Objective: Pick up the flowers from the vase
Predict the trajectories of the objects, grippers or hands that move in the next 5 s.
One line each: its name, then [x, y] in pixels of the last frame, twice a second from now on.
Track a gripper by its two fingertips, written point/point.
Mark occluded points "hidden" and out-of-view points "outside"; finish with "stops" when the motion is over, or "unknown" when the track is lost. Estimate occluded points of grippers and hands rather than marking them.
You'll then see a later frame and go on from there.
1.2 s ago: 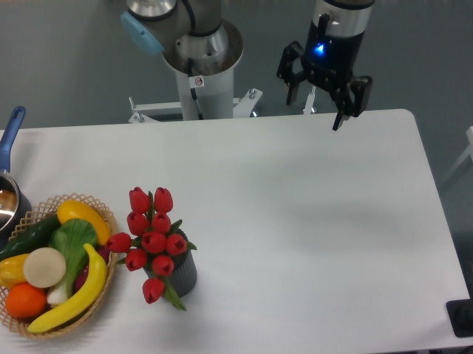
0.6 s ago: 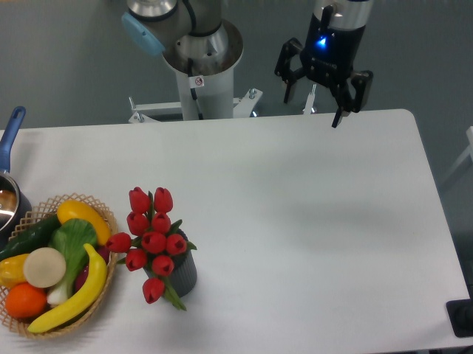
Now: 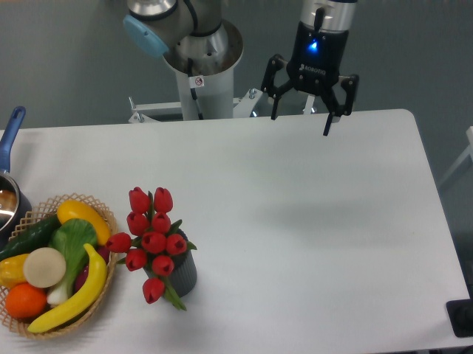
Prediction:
gripper: [322, 131]/[275, 117] [312, 145]/[263, 132] [275, 176]/[229, 157] [246, 189]/[203, 166] [233, 194]/[191, 169] [225, 200]/[184, 175] [219, 226]/[180, 199] [209, 244]/[171, 215] [201, 241]/[166, 211] [187, 243]/[154, 211] [183, 251]/[151, 219]

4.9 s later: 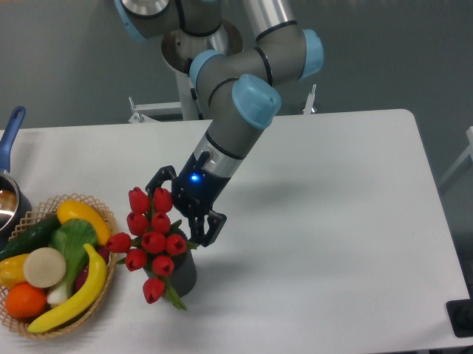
red tulip bouquet: [152, 243] [151, 243] [147, 245] [135, 243] [137, 254] [140, 253] [144, 243] [142, 226] [135, 211] [132, 188] [132, 170]
gripper: [183, 249]/[151, 217] [175, 257]/[143, 224] [171, 259]/[140, 225] [162, 257]/[143, 236] [159, 257]/[149, 246] [160, 256]/[154, 250] [164, 250]/[157, 244] [159, 236]/[151, 229] [148, 227]/[140, 219] [143, 216]/[134, 208] [154, 185]/[143, 178]

